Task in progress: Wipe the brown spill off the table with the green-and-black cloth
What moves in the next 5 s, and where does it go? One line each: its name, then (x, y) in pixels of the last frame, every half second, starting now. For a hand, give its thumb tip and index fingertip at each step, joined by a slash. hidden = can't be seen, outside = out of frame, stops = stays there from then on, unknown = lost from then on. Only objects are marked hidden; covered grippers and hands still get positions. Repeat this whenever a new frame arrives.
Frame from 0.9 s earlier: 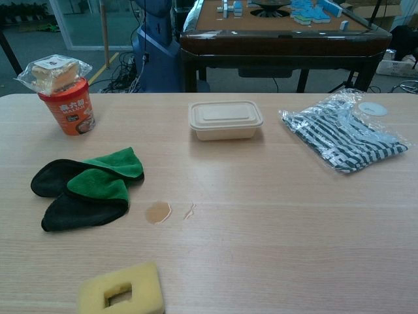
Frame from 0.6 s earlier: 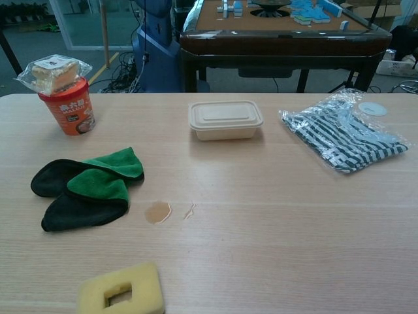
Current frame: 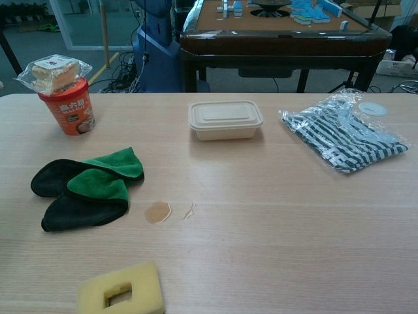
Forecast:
green-and-black cloth: (88, 189) (88, 189) (88, 189) (88, 189) (86, 190) (70, 206) (81, 200) (116, 203) (140, 221) (161, 234) (125, 201)
five-fingered robot hand: outside (32, 170)/(76, 114) (57, 183)/(96, 132) (76, 197)/(116, 147) (85, 206)/(114, 165) (89, 204)/(98, 180) (97, 187)/(102, 164) (133, 190)/(137, 169) (163, 222)/(170, 201) (185, 234)/(193, 212) (148, 194)/(155, 175)

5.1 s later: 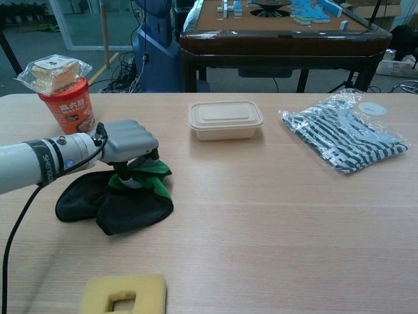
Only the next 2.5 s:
green-and-black cloth: (118, 195) (129, 212) (148, 228) (120, 176) (103, 175) (97, 174)
five-fingered robot hand: (140, 186)/(147, 167) (157, 213)/(163, 192) (177, 225)/(182, 204) (128, 152)/(128, 134) (104, 146)/(121, 102) (53, 135)/(71, 74)

